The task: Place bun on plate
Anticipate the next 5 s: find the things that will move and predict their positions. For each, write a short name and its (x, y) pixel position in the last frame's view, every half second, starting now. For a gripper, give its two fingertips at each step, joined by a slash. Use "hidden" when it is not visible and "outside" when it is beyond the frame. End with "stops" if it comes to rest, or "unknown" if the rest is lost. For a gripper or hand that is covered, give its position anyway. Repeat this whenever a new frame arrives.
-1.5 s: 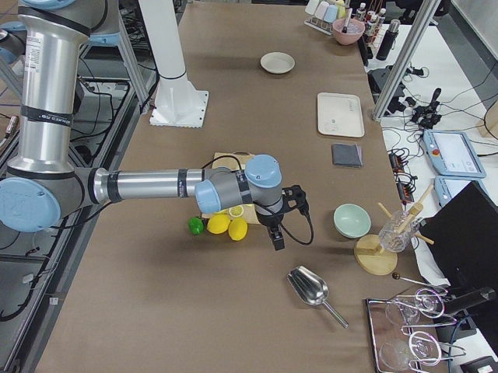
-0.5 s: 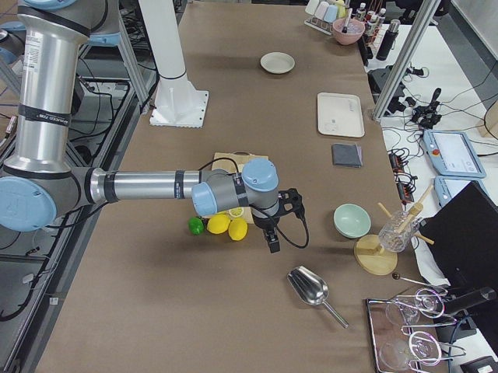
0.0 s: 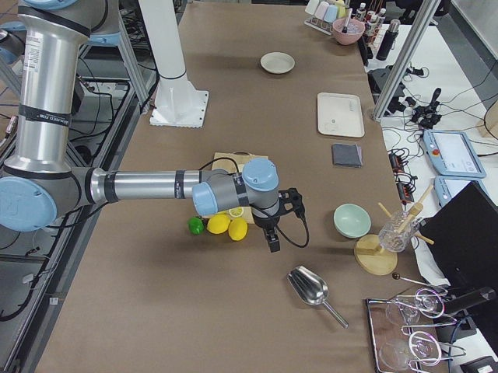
cream round plate: (278, 63) (278, 63) (278, 63) (278, 63) (278, 63) (278, 63) (278, 63) (276, 65) (272, 77) (267, 91) (267, 100)
robot's left gripper: outside outside/(261, 2) (265, 2)/(263, 7) (271, 17)/(269, 21) (273, 38)/(271, 42) (277, 49)/(276, 54) (276, 55)/(275, 58) (275, 56)/(275, 57) (276, 58)/(276, 58) (264, 81)/(264, 82) (260, 94)/(260, 94)
robot's right gripper: (266, 224)/(274, 248) (260, 226)/(267, 251) (257, 222)/(264, 247) (256, 224)/(263, 249) (259, 226)/(265, 251) (258, 227)/(265, 252) (259, 225)/(266, 250) (260, 222)/(267, 247) (266, 196)/(273, 219) (271, 164)/(276, 184) (262, 155)/(266, 173)

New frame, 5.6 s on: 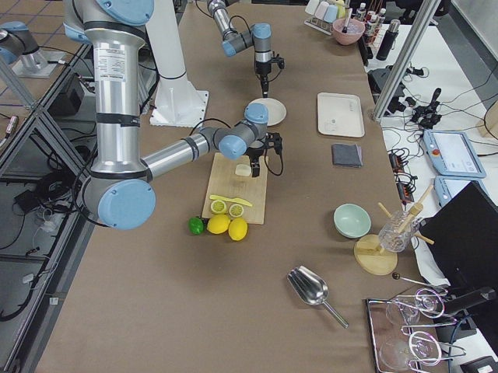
pale bun: (243, 170) (243, 170) (244, 166) (247, 160) (255, 125) (258, 117) (261, 113) (263, 110) stops
robot's left gripper: (262, 98)/(262, 99) (262, 93)/(265, 99) (262, 93)/(266, 99) (261, 93)/(265, 100) (267, 82)/(271, 88) (274, 61)/(276, 68) (274, 58)/(276, 65) (274, 58)/(276, 65) (276, 53)/(278, 59) (280, 13)/(280, 18) outside
robot's right gripper: (252, 159)/(255, 176) (246, 162)/(248, 178) (242, 167)/(243, 177) (246, 159)/(247, 161) (255, 124)/(256, 126) (262, 107)/(262, 108) (264, 110)/(264, 112) (262, 108)/(263, 115) (269, 104)/(270, 117) (283, 122)/(286, 138) (283, 171)/(290, 190)

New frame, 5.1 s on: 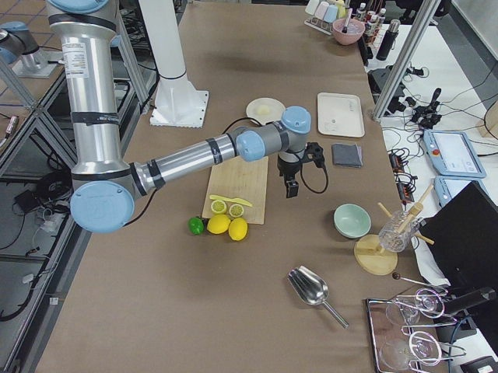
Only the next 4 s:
robot's right gripper: (282, 176)/(288, 196) (265, 204)/(272, 226) (262, 207)/(269, 230) (257, 204)/(263, 228) (255, 206)/(261, 230) (254, 210)/(259, 235) (254, 218)/(260, 243) (253, 226)/(260, 251) (254, 225)/(261, 249)

